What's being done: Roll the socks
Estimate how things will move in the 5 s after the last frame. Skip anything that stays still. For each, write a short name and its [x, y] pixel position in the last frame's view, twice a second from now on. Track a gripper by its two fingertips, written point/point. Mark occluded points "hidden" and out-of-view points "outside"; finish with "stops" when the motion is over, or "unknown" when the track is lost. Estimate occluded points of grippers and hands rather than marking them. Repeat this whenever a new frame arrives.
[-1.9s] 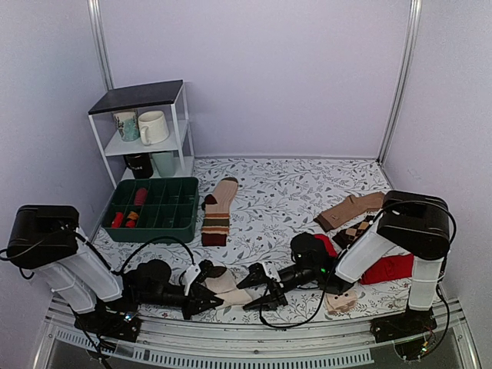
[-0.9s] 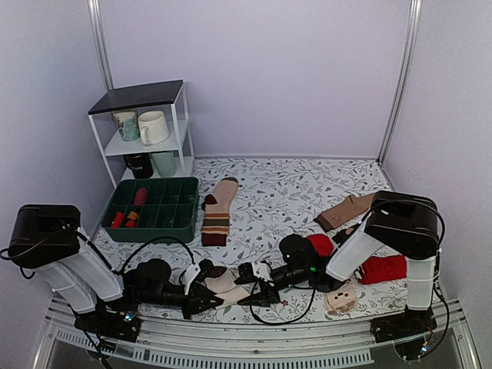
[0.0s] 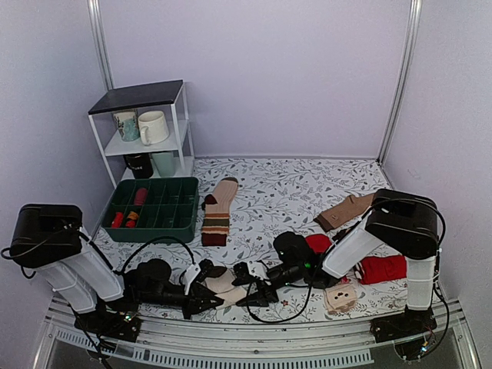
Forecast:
cream sock with brown toe: [227, 288] [226, 288] [225, 287] [233, 289] [238, 291] [238, 291] [239, 291] [238, 291] [234, 291] stops
robot's left gripper: [221, 299]/[222, 301] [221, 299]/[222, 301] [216, 289]/[220, 299] [212, 286]/[216, 299] [232, 290]/[236, 305] [233, 292]/[237, 307] [227, 294]/[232, 307] [230, 300]/[232, 303] [226, 300]/[228, 304] stops
robot's right gripper: [237, 302]/[234, 283] [236, 299]/[234, 289] [234, 294]/[233, 290] [242, 297]/[244, 295] [245, 299]/[248, 298] [246, 299]/[248, 298] [246, 299]/[248, 298] [246, 299]/[249, 298] [250, 291]/[254, 281] [253, 300]/[250, 279] [249, 304]/[246, 286]

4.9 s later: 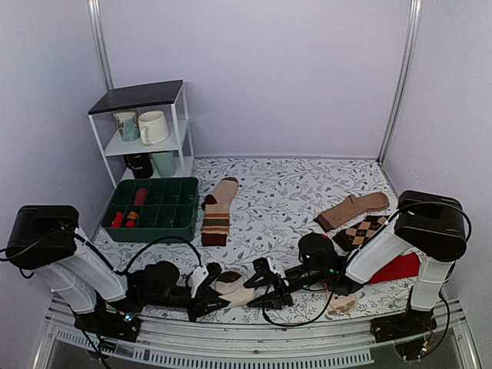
cream sock with brown toe: [234, 291] [234, 291] [234, 291] [233, 291] [230, 295] [232, 299] [234, 300] stops
robot's left gripper: [226, 300]/[227, 303] [226, 300]/[227, 303] [226, 300]/[227, 303] [226, 300]/[227, 303] [221, 290]/[225, 299] [216, 289]/[220, 300] [227, 298]/[230, 312] [229, 300]/[233, 314] [232, 307]/[233, 309] [231, 303]/[232, 305] [232, 302]/[233, 304]
robot's right gripper: [248, 303]/[245, 284] [252, 305]/[249, 287] [244, 302]/[243, 284] [242, 303]/[242, 291] [241, 302]/[242, 297] [242, 305]/[243, 303] [245, 306]/[247, 306] [245, 306]/[247, 305] [246, 306]/[248, 305] [241, 298]/[245, 293] [254, 299]/[255, 280]

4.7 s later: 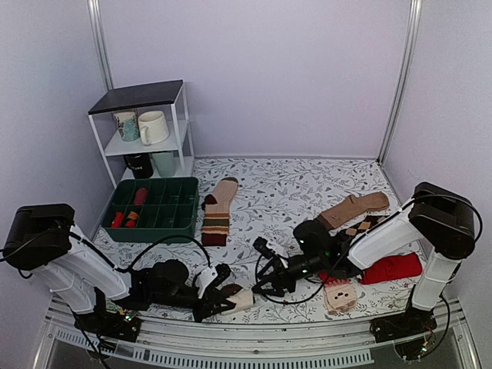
cream sock with brown toe: [236, 299] [236, 299] [236, 299] [236, 299] [231, 299] [224, 300] [223, 303] stops
robot's left gripper: [232, 302]/[233, 304] [232, 302]/[233, 304] [231, 302]/[232, 304] [231, 302]/[232, 305] [231, 301]/[232, 303] [210, 283]/[215, 291] [211, 294]/[215, 306] [215, 296]/[219, 307] [216, 301]/[216, 302] stops
robot's right gripper: [252, 290]/[257, 277] [249, 303]/[248, 281] [247, 309]/[246, 290] [245, 310]/[245, 293] [240, 305]/[240, 296] [231, 308]/[232, 301] [232, 307]/[234, 302] [234, 307]/[236, 302] [234, 305]/[237, 300] [230, 306]/[235, 299] [229, 306]/[234, 294]

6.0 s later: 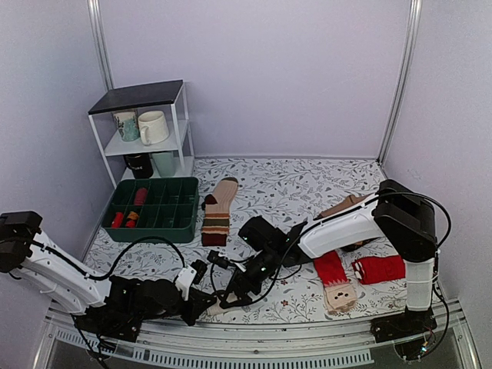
cream sock with brown toe: [224, 304] [224, 304] [224, 304] [224, 303] [224, 302] [224, 301] [208, 248] [201, 195] [207, 169] [200, 181] [200, 202]
robot's left gripper: [213, 301]/[214, 301] [214, 301]/[214, 301] [213, 301]/[214, 301] [214, 301]/[214, 301] [214, 301]/[214, 301] [200, 291]/[209, 298] [175, 265]/[183, 269] [179, 237]/[197, 248] [148, 176]/[181, 188] [113, 178]/[140, 178] [125, 197]/[144, 195]
robot's right gripper: [222, 306]/[228, 292] [224, 301]/[231, 286] [226, 290]/[231, 277] [223, 307]/[227, 293] [222, 307]/[224, 298] [223, 299]/[224, 297] [218, 259]/[219, 258] [203, 179]/[205, 179] [212, 162]/[214, 161] [199, 177]/[202, 177] [204, 200]/[206, 199]

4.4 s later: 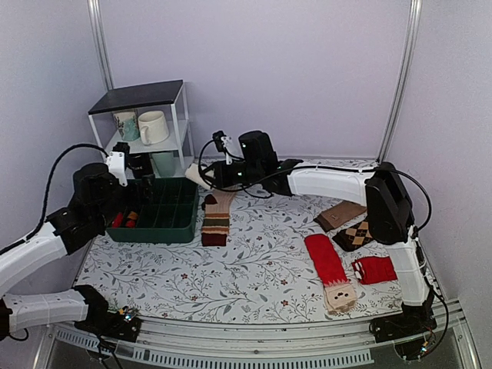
cream sock with brown toe: [201, 176] [198, 196] [207, 208] [213, 204] [215, 203] [221, 208] [217, 213] [201, 212] [206, 222] [210, 229] [210, 229]
green divided tray: [152, 209] [152, 209] [152, 209] [153, 209] [155, 212] [166, 232] [164, 238] stops
tan sock with striped cuff: [218, 211] [218, 211] [218, 211] [218, 211] [219, 212] [229, 215] stops
robot's left gripper: [124, 173]/[154, 177] [119, 193]/[139, 191] [143, 198]/[155, 198] [155, 208]/[167, 207] [163, 217]/[163, 217] [170, 239]/[170, 239] [151, 219]/[176, 220] [148, 206]/[173, 210] [171, 196]/[184, 213] [190, 207]/[200, 226] [201, 215]/[211, 235]
robot's right gripper: [203, 173]/[206, 172] [200, 191]/[203, 190] [210, 204]/[212, 203] [215, 199]/[217, 199] [218, 197]/[220, 197] [224, 203]/[227, 202] [222, 208]/[223, 206] [205, 205]/[204, 202] [211, 221]/[210, 218] [212, 226]/[211, 223] [212, 226]/[211, 223]

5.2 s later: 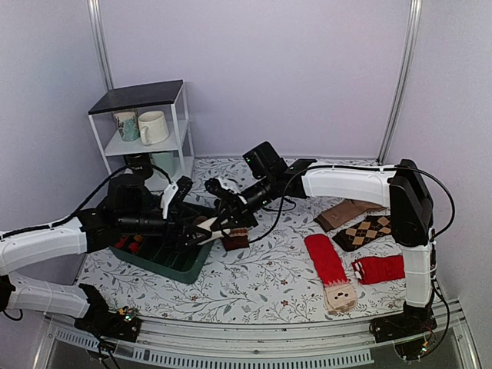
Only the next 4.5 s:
cream sock with brown toe: [210, 230] [212, 232] [215, 235] [215, 233] [211, 225] stops
robot's left gripper: [200, 216]/[211, 235] [202, 222]/[211, 238] [206, 230]/[208, 235] [211, 234]/[213, 236] [203, 215]/[211, 235] [197, 205]/[207, 227] [197, 215]/[208, 234] [200, 217]/[209, 230] [202, 217]/[209, 230] [203, 215]/[208, 225]

